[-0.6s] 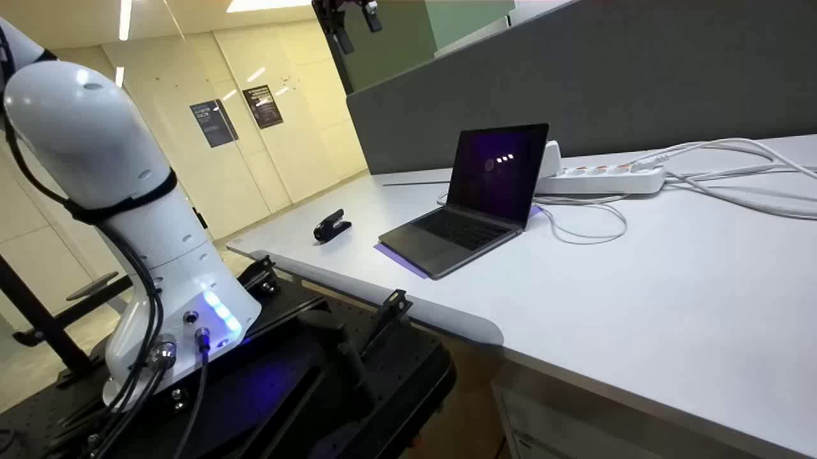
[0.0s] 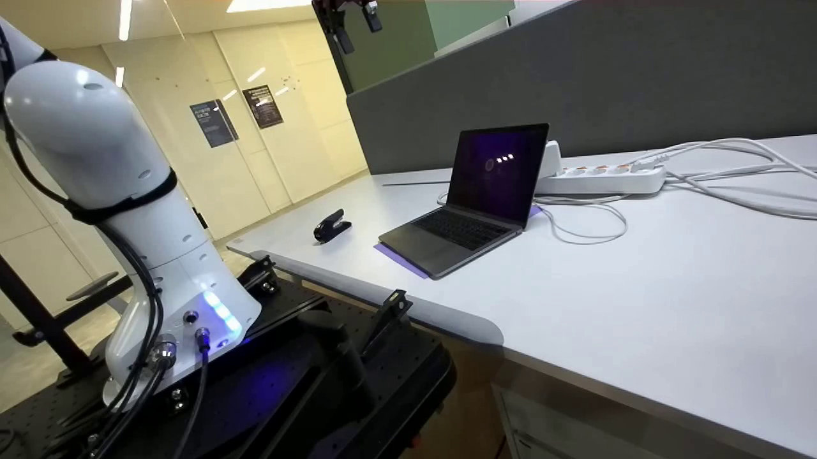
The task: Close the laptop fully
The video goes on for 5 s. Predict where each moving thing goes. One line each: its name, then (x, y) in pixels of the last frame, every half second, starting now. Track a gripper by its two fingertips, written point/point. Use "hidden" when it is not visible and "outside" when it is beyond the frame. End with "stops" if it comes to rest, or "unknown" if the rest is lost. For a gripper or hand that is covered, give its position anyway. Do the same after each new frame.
gripper: (379, 37)/(352, 54) (379, 37)/(352, 54) (389, 35)/(361, 51) (422, 41)/(390, 50) (429, 39)/(391, 38) (447, 39)/(410, 40) (498, 54)/(462, 54) (512, 84)/(478, 82) (519, 95)/(486, 93) (525, 102)/(492, 99) (540, 113)/(507, 111)

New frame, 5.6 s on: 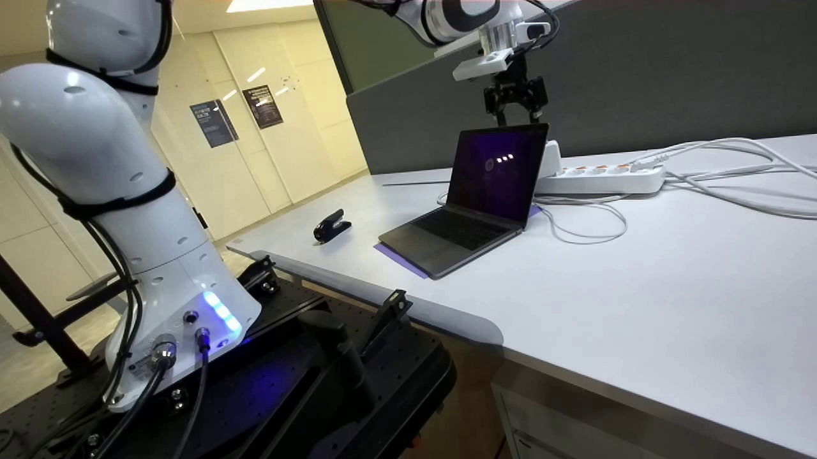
dark gray laptop: (475, 204) (473, 203) (470, 201) (463, 203) (455, 205) (452, 213) (449, 222) (446, 232) (445, 237) stops
gripper: (534, 126)/(504, 125) (518, 138)/(489, 137) (511, 138)/(483, 137) (494, 138)/(467, 138) (465, 150)/(439, 148) (442, 170)/(419, 167) (434, 176)/(411, 173) (408, 189)/(388, 188) (413, 209)/(394, 205) (423, 221)/(402, 212) (417, 233)/(395, 220)

